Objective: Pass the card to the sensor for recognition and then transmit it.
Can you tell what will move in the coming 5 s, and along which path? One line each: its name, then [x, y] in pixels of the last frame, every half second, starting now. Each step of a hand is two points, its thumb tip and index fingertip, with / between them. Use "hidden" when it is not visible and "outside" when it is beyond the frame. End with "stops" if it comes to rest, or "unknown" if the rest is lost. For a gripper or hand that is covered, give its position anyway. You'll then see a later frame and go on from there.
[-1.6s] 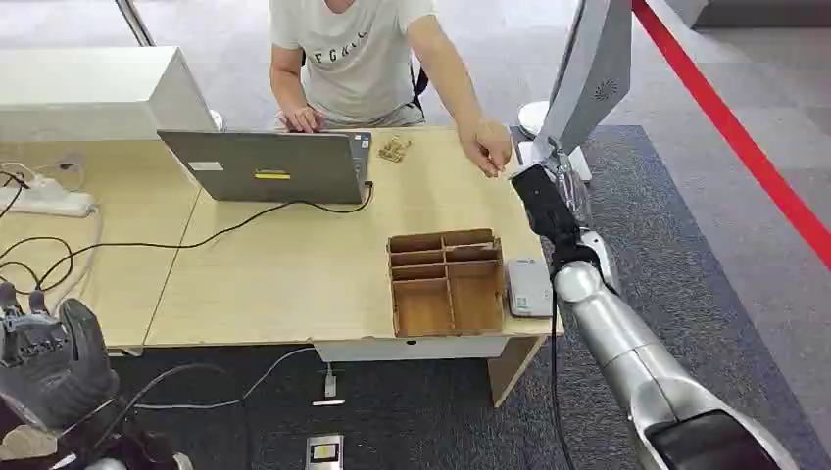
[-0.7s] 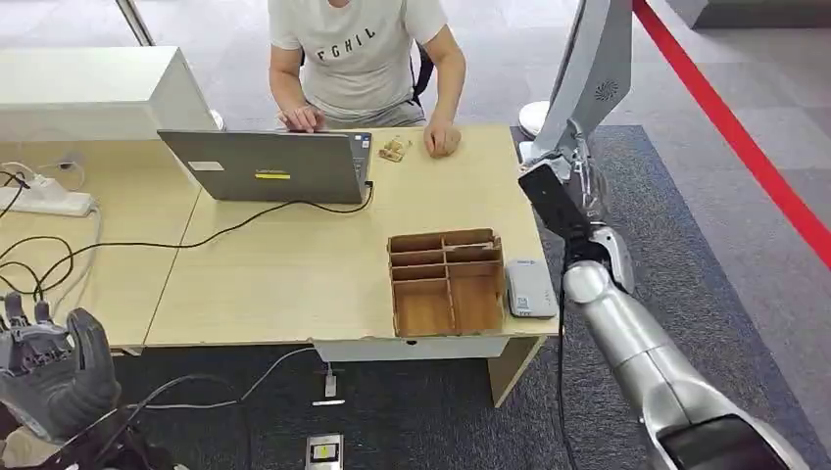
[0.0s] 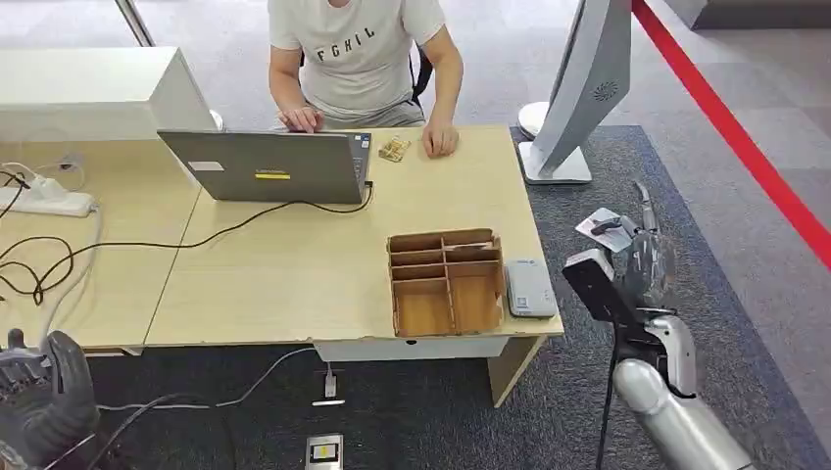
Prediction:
white ID card: [606, 230] [604, 240] [601, 250] [594, 260] [572, 267] [551, 274] [537, 283] [536, 295] [535, 308] [539, 300] [545, 287]
left robot hand: [57, 336]/[16, 332] [55, 351]/[15, 357] [52, 366]/[14, 382] [47, 371]/[12, 393] [29, 337]/[7, 354] [11, 303]/[3, 315] [0, 283]/[0, 292] outside outside outside outside
right robot hand: [602, 243]/[595, 230] [600, 252]/[589, 240] [598, 261]/[584, 249] [592, 270]/[575, 258] [571, 277]/[556, 264] [550, 283]/[537, 269] [537, 291]/[525, 278] [534, 302]/[524, 292] [532, 313]/[522, 305] [538, 307]/[528, 298] [546, 297]/[535, 285]

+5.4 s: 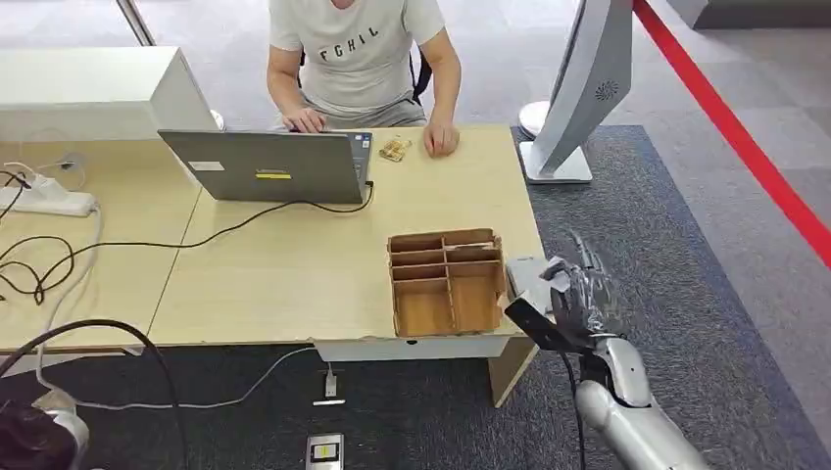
white ID card: [549, 277] [528, 214] [506, 152] [476, 131] [442, 137] [426, 138] [415, 109] [440, 149] stops
left robot hand: outside outside outside outside outside [1, 300]/[0, 296] [0, 278]/[0, 277] [0, 309]/[0, 306] outside outside outside
right robot hand: [553, 288]/[541, 275] [529, 229]/[517, 216] [506, 170]/[493, 156] [477, 148]/[464, 136] [445, 150]/[433, 142] [427, 153]/[421, 138] [453, 171]/[452, 86] [499, 203]/[505, 117] [501, 225]/[515, 139] [503, 247]/[525, 161] [503, 265]/[527, 183]
human hand on the right: [426, 145]/[432, 156] [426, 120]/[433, 137] [426, 95]/[435, 119] [426, 92]/[430, 116] [426, 104]/[422, 122] [431, 114]/[423, 127] [419, 96]/[427, 113] [438, 134]/[448, 142] [434, 137]/[448, 149] [431, 141]/[449, 157] [428, 145]/[449, 164]

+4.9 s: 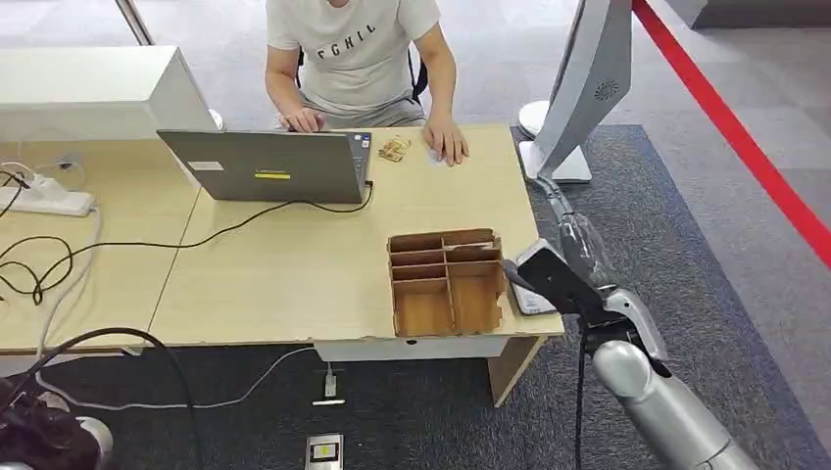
right robot hand: [505, 265]/[532, 179] [496, 264]/[507, 196] [490, 263]/[492, 209] [487, 262]/[490, 214] [485, 261]/[486, 216] [481, 254]/[484, 217] [482, 253]/[485, 240] [483, 253]/[485, 239] [481, 254]/[484, 233] [477, 254]/[478, 231] [472, 250]/[471, 222]

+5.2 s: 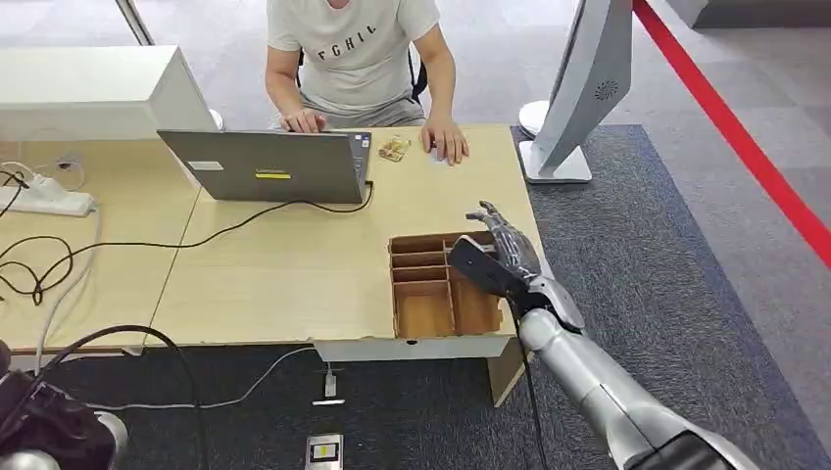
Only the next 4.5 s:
dark card: [471, 249] [475, 246] [480, 227] [486, 204] [492, 181] [472, 146] [456, 136] [448, 134] [434, 119] [406, 113]
left robot hand: outside outside outside outside outside outside [2, 318]/[0, 311] [4, 301]/[0, 296] [0, 284]/[0, 282] [0, 275]/[0, 273]
right robot hand: [470, 247]/[467, 216] [470, 243]/[466, 229] [476, 222]/[470, 212] [484, 197]/[474, 189] [492, 171]/[478, 166] [473, 135]/[459, 131] [458, 126]/[446, 122] [455, 139]/[451, 119] [448, 158]/[462, 96] [462, 152]/[480, 52]
human hand on the right: [427, 149]/[451, 164] [427, 149]/[451, 164] [427, 146]/[448, 159] [426, 141]/[446, 153] [426, 136]/[443, 148] [416, 115]/[434, 137] [420, 124]/[432, 136] [430, 127]/[439, 139] [432, 112]/[438, 126] [405, 106]/[408, 119]

